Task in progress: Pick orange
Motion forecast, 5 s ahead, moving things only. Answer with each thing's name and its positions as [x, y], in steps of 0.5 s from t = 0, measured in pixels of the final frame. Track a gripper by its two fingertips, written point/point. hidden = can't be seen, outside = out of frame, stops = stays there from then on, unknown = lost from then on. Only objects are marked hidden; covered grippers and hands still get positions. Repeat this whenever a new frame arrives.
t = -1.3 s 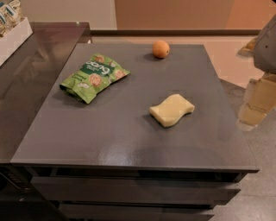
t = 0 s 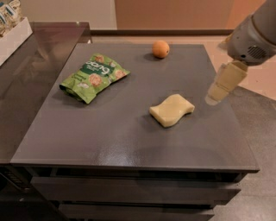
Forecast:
orange: [161, 49] [161, 49] [161, 49] [161, 49] [161, 49] [161, 49] [161, 49] [161, 49] [158, 50] [160, 46] [163, 41]
robot gripper: [210, 102]/[219, 47] [191, 88]/[207, 43] [177, 77]/[198, 41] [166, 69]/[189, 39] [158, 64]/[181, 39] [153, 61]/[174, 40] [149, 59]/[166, 41] [149, 58]/[162, 42] [152, 55]/[158, 46] [156, 51]/[161, 41] [159, 46]/[164, 36]

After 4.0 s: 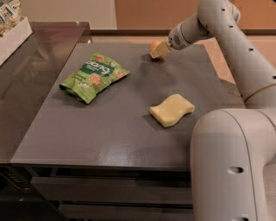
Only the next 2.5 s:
orange: [158, 50] [160, 46] [163, 41] [165, 35] [168, 25] [170, 19]
robot gripper: [152, 55]/[158, 46] [156, 51]/[161, 41] [159, 46]/[164, 36] [163, 40]/[167, 30] [166, 31]/[170, 20] [168, 25]/[171, 13]

